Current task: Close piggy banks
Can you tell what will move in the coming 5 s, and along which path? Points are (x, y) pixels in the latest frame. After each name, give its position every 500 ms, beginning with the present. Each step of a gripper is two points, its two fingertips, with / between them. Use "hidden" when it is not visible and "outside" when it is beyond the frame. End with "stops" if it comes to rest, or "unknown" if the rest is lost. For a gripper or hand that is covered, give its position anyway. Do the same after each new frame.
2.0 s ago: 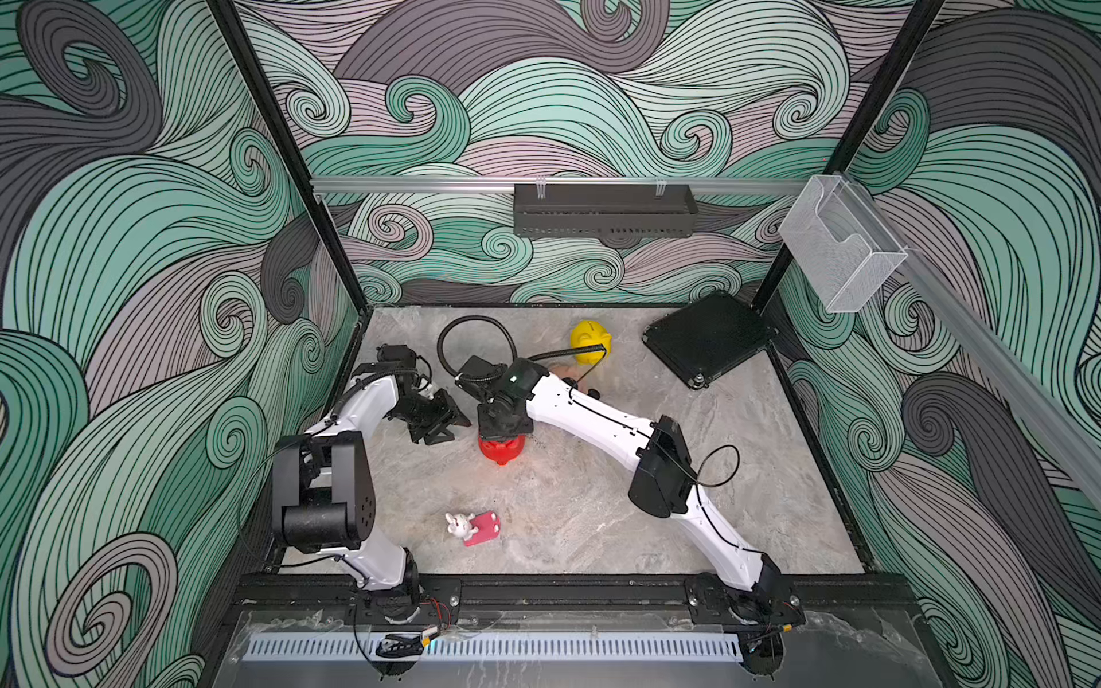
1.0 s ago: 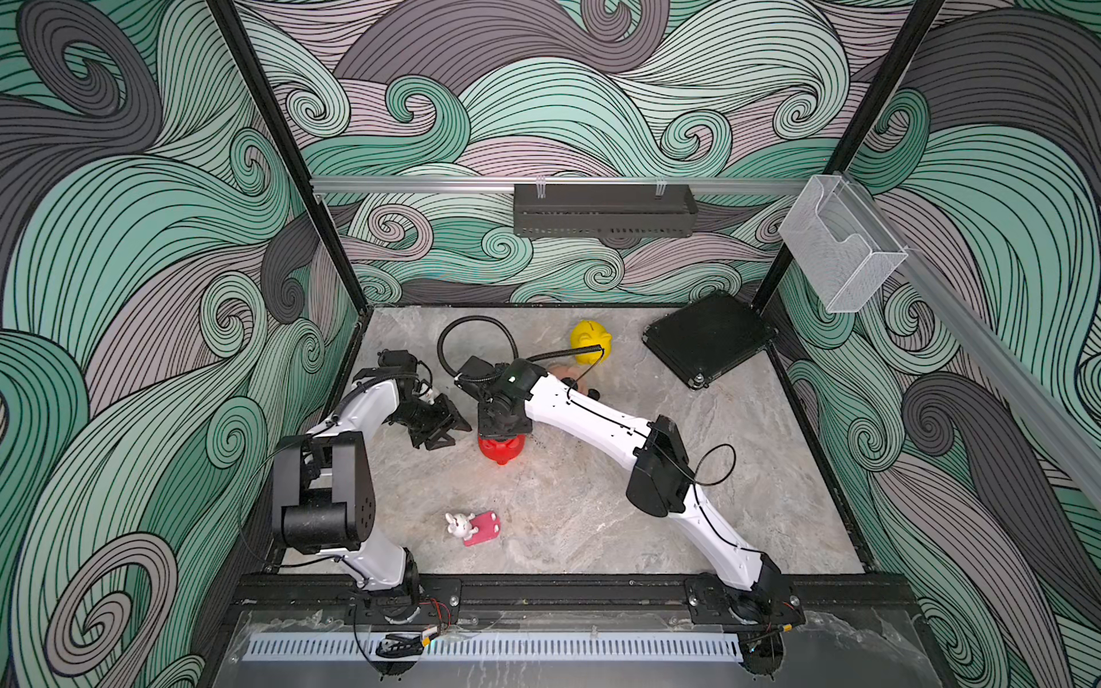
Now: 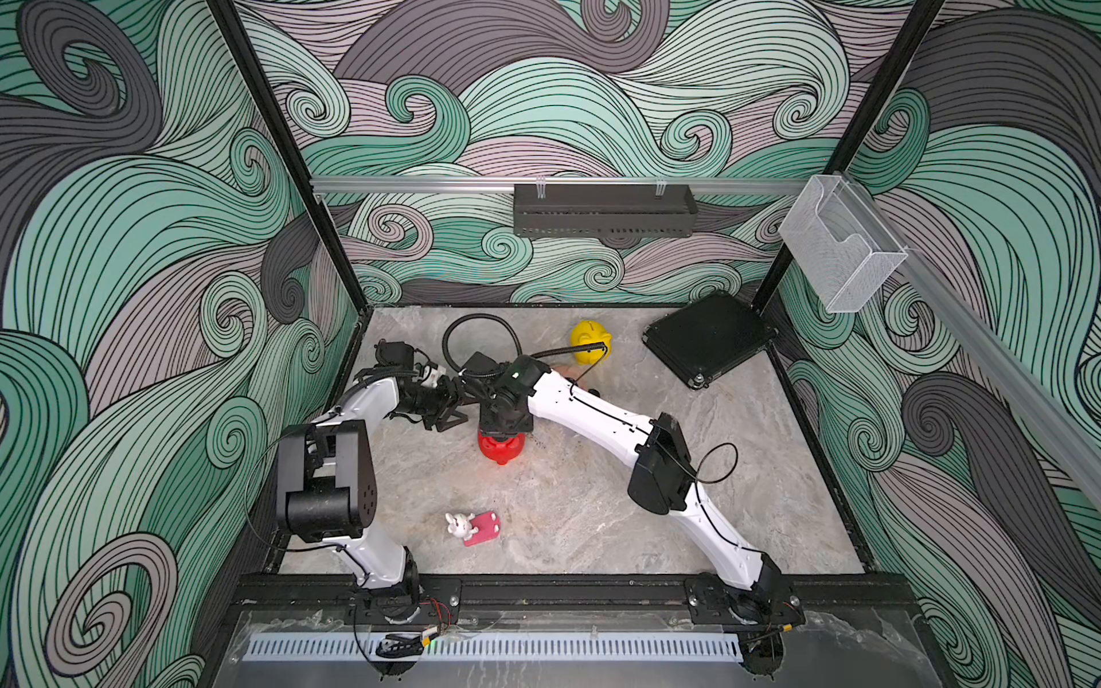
robot's left gripper: (468, 417)/(481, 399) (470, 416)/(484, 395) (472, 422)/(487, 398) (471, 432)/(489, 403) (475, 435)/(491, 409) (479, 435)/(494, 410) stops

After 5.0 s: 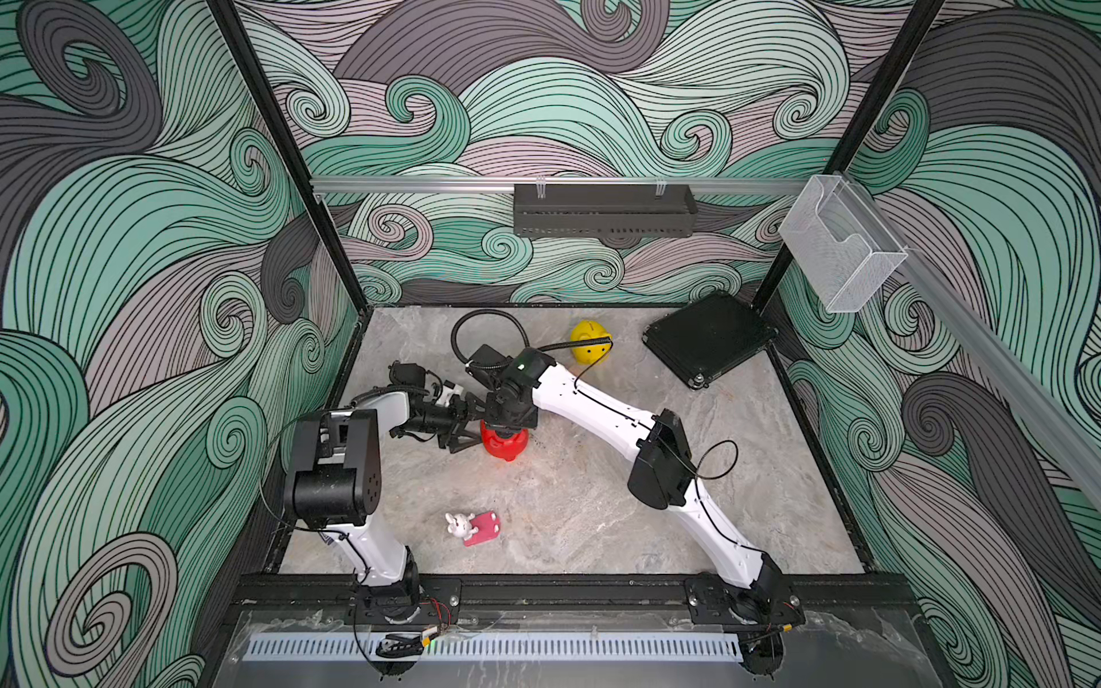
robot's right gripper: (506, 427)/(507, 427) (507, 427)/(507, 427) (509, 427)/(509, 428) (508, 427)/(509, 428) (508, 427)/(509, 428) (509, 427)/(509, 427) (510, 425)/(512, 426) (511, 424)/(514, 426) (506, 412)/(512, 416) (509, 388)/(518, 389) (545, 429)/(556, 422)

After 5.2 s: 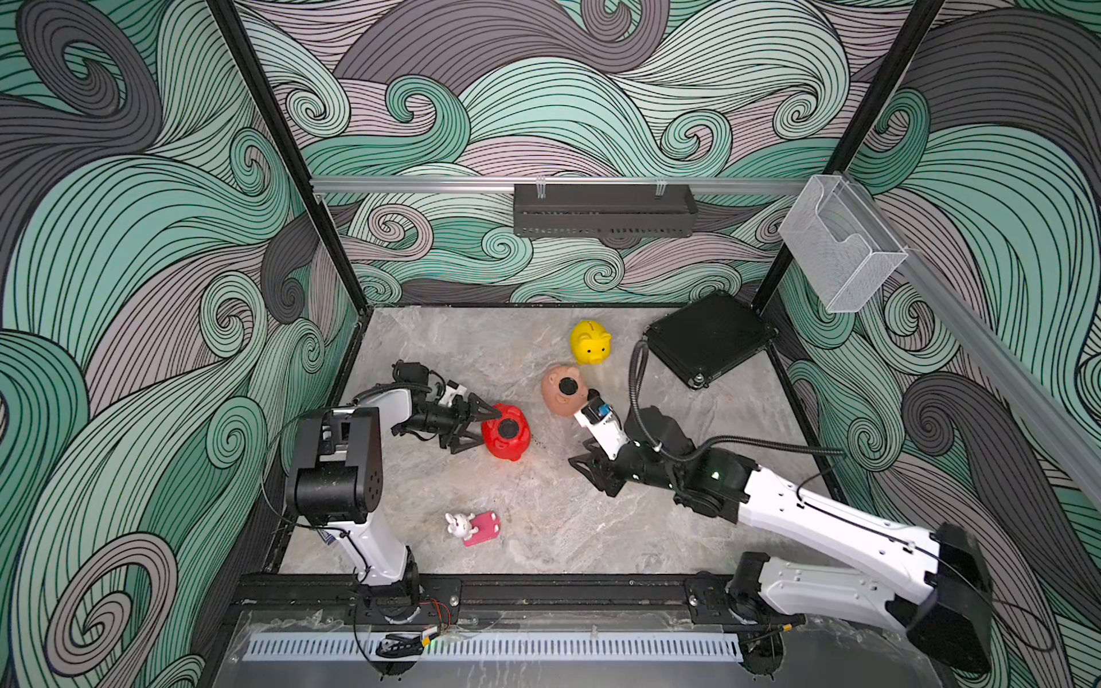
robot's left gripper: (484, 442)/(500, 418) (483, 441)/(499, 418) (478, 438)/(497, 416) (472, 420)/(493, 400) (444, 422)/(475, 410) (434, 429)/(468, 416) (434, 433)/(470, 421) stops
robot's right gripper: (569, 461)/(582, 446) (611, 485)/(628, 458) (608, 490)/(625, 464) (606, 490)/(623, 464) (605, 489)/(622, 464) (602, 442)/(632, 424) (585, 356)/(615, 348) (580, 330)/(610, 325) (579, 322)/(607, 317) (577, 326)/(603, 322) (578, 330)/(603, 326)

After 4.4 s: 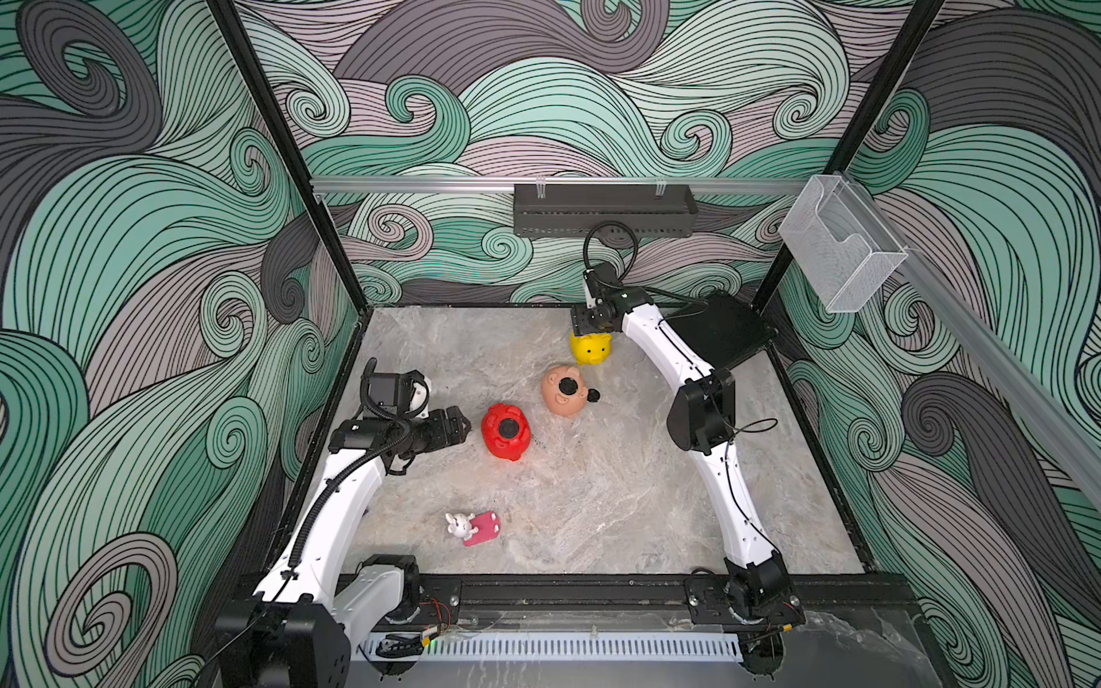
yellow piggy bank: (590, 342) (592, 348) (594, 353) (596, 359) (597, 367) (598, 374) (601, 381) (606, 390) (611, 402) (617, 414) (619, 424)
black round plug: (594, 396) (594, 396) (594, 396) (594, 396) (594, 396) (597, 399) (603, 406) (608, 416) (612, 428) (617, 439) (619, 451)
robot's right gripper: (577, 323)/(603, 319) (578, 330)/(603, 326) (582, 338)/(607, 335) (586, 346)/(610, 345) (587, 353)/(611, 352) (590, 362)/(613, 361) (594, 371)/(617, 369) (598, 379)/(621, 377) (604, 391)/(627, 390) (609, 403)/(633, 403) (612, 414)/(636, 415)

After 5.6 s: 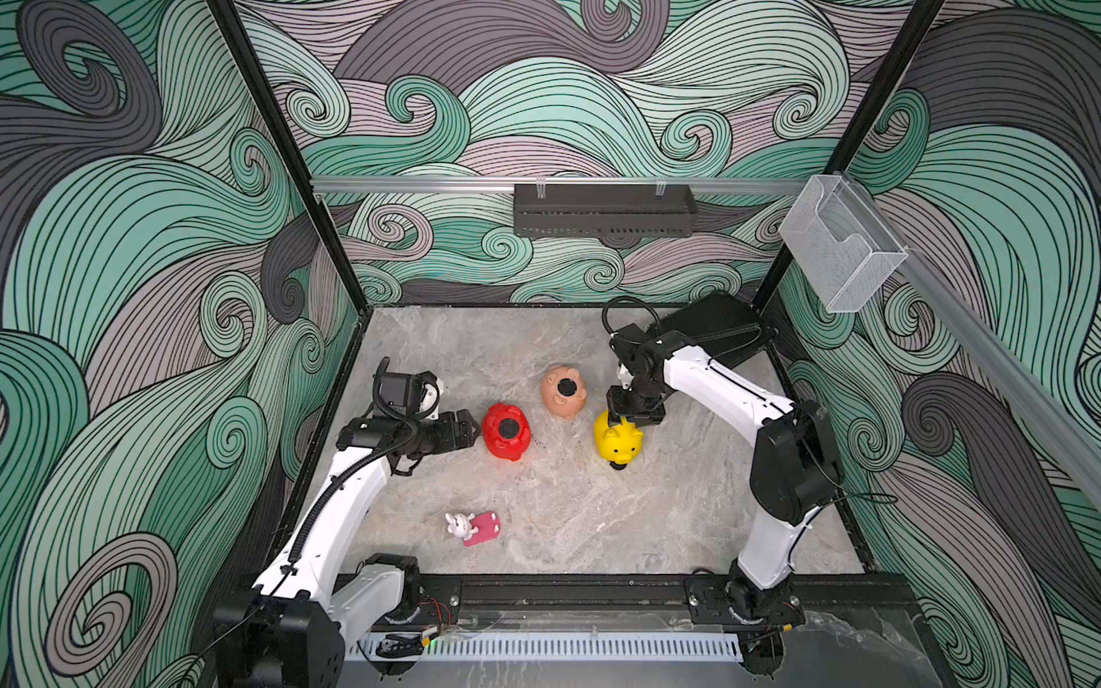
robot's right gripper: (610, 425)/(635, 426) (609, 420)/(635, 421) (620, 414)/(644, 415) (630, 432)/(650, 435) (626, 429)/(643, 432) (626, 430)/(642, 434) (628, 432)/(643, 437) (630, 432)/(642, 437) (633, 430)/(644, 436) (640, 425)/(651, 430) (641, 422)/(651, 428)

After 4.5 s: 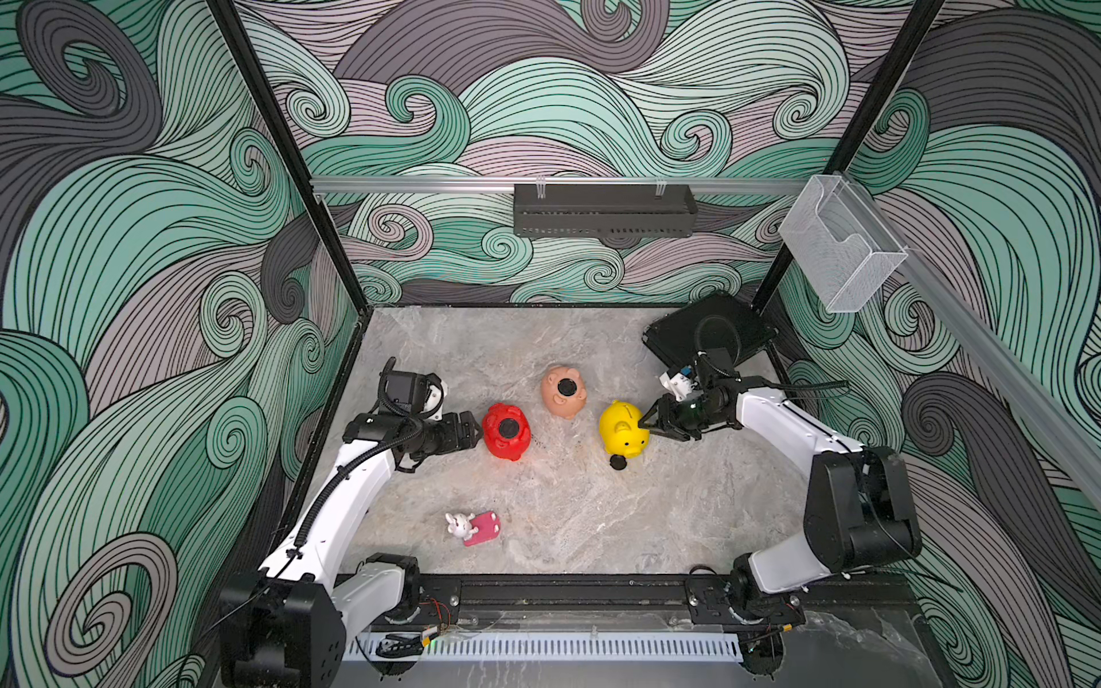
robot's right gripper: (640, 425)/(651, 430) (641, 422)/(651, 428) (647, 416)/(656, 423) (653, 412)/(662, 419) (655, 418)/(666, 426) (655, 417)/(665, 425) (653, 411)/(663, 420) (651, 401)/(661, 409) (658, 372)/(677, 382) (651, 364)/(688, 355) (635, 384)/(668, 373)

